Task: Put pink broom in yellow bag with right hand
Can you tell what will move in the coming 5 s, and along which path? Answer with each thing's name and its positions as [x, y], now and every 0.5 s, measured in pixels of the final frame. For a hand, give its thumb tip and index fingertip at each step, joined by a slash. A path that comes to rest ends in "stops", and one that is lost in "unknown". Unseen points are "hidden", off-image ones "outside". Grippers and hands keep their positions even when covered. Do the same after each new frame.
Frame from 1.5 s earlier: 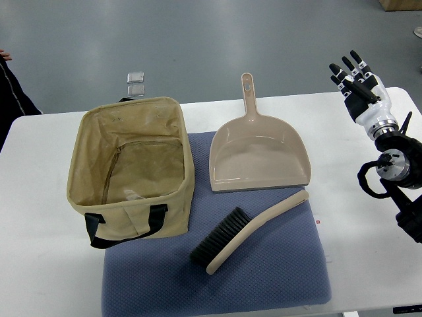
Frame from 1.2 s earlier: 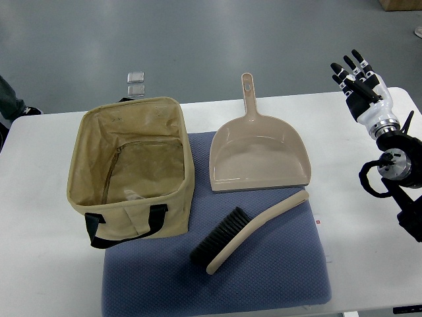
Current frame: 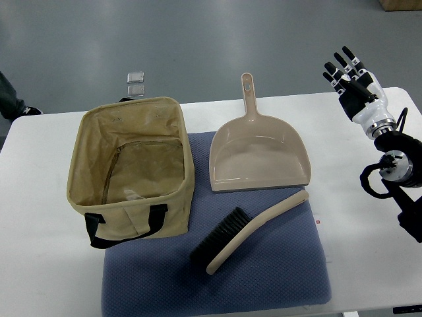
pink hand broom with black bristles: [245, 232] [245, 232] [245, 232] [245, 232] [245, 232] [245, 232] [245, 232] [244, 232] [244, 230] [250, 192] [239, 119]
white and black five-fingered robot hand: [340, 81]/[344, 48] [337, 81]/[338, 46] [333, 83]/[332, 45] [316, 95]/[304, 50] [286, 177]/[259, 128] [289, 220]/[247, 183] [291, 219]/[252, 190] [283, 220]/[258, 206] [276, 220]/[259, 213] [280, 176]/[266, 170] [273, 96]/[259, 91]

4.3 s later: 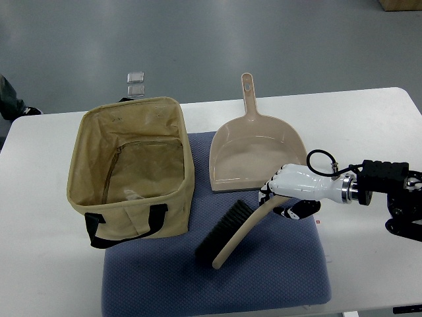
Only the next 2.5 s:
pink hand broom with black bristles: [245, 224] [256, 145] [215, 81] [190, 108] [166, 135] [151, 151]
white and black five-fingered robot hand: [274, 211]/[260, 204] [289, 127]/[275, 122] [251, 53]/[236, 48] [232, 63]/[209, 40] [212, 74]/[182, 33] [200, 80]/[166, 29]

